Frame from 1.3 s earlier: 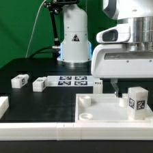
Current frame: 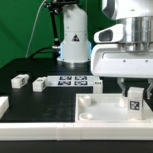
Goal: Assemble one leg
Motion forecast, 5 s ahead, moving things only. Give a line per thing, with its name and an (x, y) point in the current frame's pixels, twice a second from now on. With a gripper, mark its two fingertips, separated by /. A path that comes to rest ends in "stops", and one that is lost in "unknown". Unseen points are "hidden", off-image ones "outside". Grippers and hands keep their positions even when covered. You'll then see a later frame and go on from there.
white square tabletop: (112, 110) (110, 109) (108, 108) (108, 108) (108, 108) (107, 108) (108, 108) stops
gripper: (130, 96)/(143, 98) (133, 96)/(142, 98) (128, 95)/(149, 99) (120, 97)/(150, 99) (121, 99)/(148, 97) (125, 99)/(140, 98) (127, 98)/(140, 98) (128, 97)/(140, 99) (128, 97)/(139, 100) (121, 97)/(147, 100) (120, 99)/(149, 98)

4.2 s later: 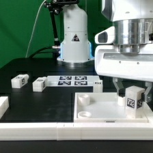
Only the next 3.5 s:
white table leg with tags: (135, 102) (135, 102) (135, 102) (134, 102) (134, 102) (132, 102) (125, 102) (119, 101)
white square tabletop: (109, 108) (109, 108) (109, 108) (109, 108) (109, 108) (108, 107) (103, 107) (99, 106)
gripper: (128, 97)/(139, 100) (120, 98)/(150, 99) (119, 99)/(147, 98) (122, 99)/(143, 98) (127, 99)/(139, 99) (125, 98)/(138, 100) (114, 96)/(125, 99) (108, 94)/(130, 101)

